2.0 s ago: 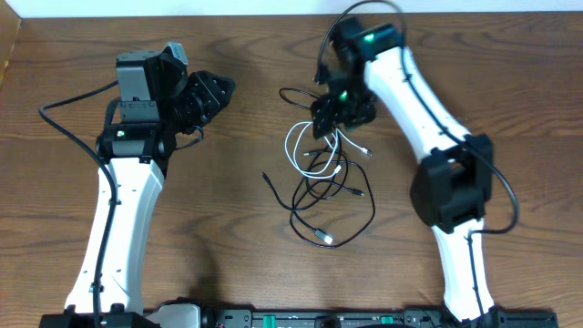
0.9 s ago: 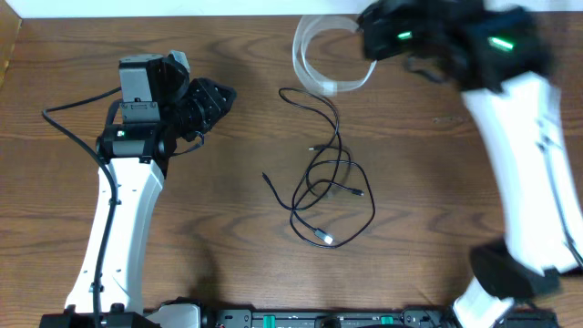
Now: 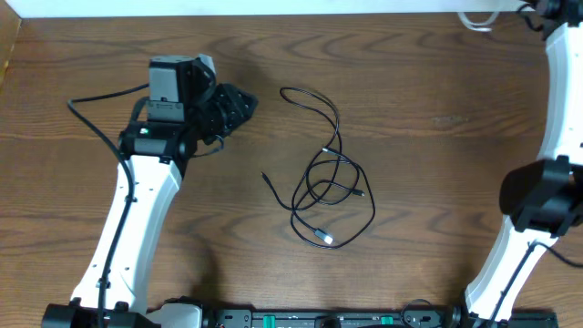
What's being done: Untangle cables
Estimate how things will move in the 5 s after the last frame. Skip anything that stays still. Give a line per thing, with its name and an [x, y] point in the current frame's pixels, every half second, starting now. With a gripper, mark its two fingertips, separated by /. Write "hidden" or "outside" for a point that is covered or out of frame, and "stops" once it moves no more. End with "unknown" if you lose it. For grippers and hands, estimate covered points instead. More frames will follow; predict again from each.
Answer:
white cable: [479, 15] [530, 59] [536, 60] stops
black cable with silver plug: [313, 166] [313, 166] [313, 166] [313, 166] [313, 166] [314, 166] [315, 166] [349, 102] [364, 104] [375, 112] [386, 119]
coiled black cable: [332, 193] [332, 193] [332, 193] [332, 193] [332, 193] [333, 193] [333, 195] [334, 171] [338, 149] [336, 151] [335, 153]
robot's left gripper: [245, 108]/[255, 100] [253, 110]/[264, 103] [246, 109]/[257, 102] [241, 120]/[255, 111] [243, 123]/[257, 115] [255, 123]/[269, 115] [266, 112]/[276, 107] [282, 85]/[299, 77] [311, 81]/[332, 83] [317, 85]/[341, 93] [320, 87]/[346, 97]
robot's right gripper: outside [534, 6]/[573, 27] [434, 37]/[466, 44] [345, 83]/[370, 73] [326, 118]/[341, 108] [333, 124]/[340, 121] [335, 124]/[335, 124] [359, 37]/[359, 37] [378, 29]/[378, 29] [373, 35]/[373, 35] [417, 29]/[417, 29]

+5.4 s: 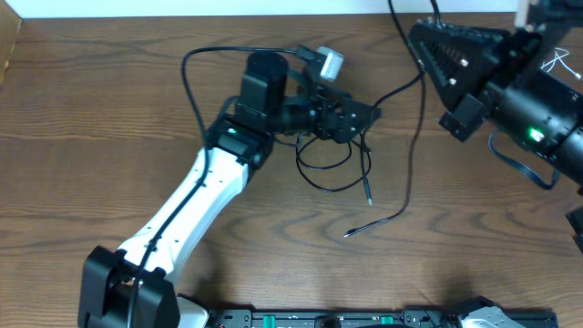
white cable: [536, 60] hidden hidden hidden [540, 64] [558, 75] [554, 64] stops
black cable with silver plug: [395, 126] [412, 118] [428, 111] [450, 55] [487, 30] [561, 104] [550, 102] stops
robot's left gripper: [354, 97]/[381, 112] [387, 80]/[404, 91] [373, 76]/[374, 76] [368, 86]/[374, 86] [366, 91]/[372, 91] [366, 91]/[372, 91] [351, 100]/[361, 98] [274, 110]/[296, 101] [253, 121]/[280, 109] [223, 131]/[251, 116] [200, 141]/[240, 122]
robot's right gripper: [412, 31]/[412, 31] [410, 37]/[410, 37] [465, 23]/[465, 23] outside outside outside outside [422, 47]/[462, 52] [348, 122]/[378, 108] [342, 147]/[364, 133] [356, 140]/[360, 138]

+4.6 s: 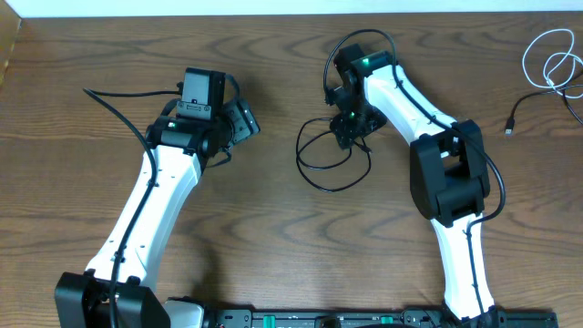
coiled black cable: [333, 155] [335, 154] [373, 139] [505, 149] [557, 152] stops
robot's left gripper: [218, 136]/[250, 120] [199, 141]/[239, 122] stops
robot's right gripper: [344, 145]/[364, 133] [359, 139]/[359, 139] [403, 127]/[403, 127] outside outside [489, 69]/[532, 88] [423, 110]/[477, 109] [459, 160]/[524, 158] [461, 105]/[526, 106] [457, 137]/[515, 140] [444, 172]/[497, 174]

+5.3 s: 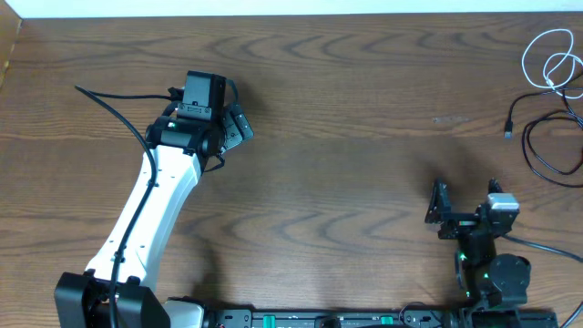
robot's left gripper: [197, 145]/[237, 125] [197, 145]/[237, 125] [196, 145]/[237, 125] [188, 142]/[230, 123] [190, 104]/[241, 109] [173, 161]/[223, 166] [167, 178]/[217, 180] [168, 184]/[216, 185] stops

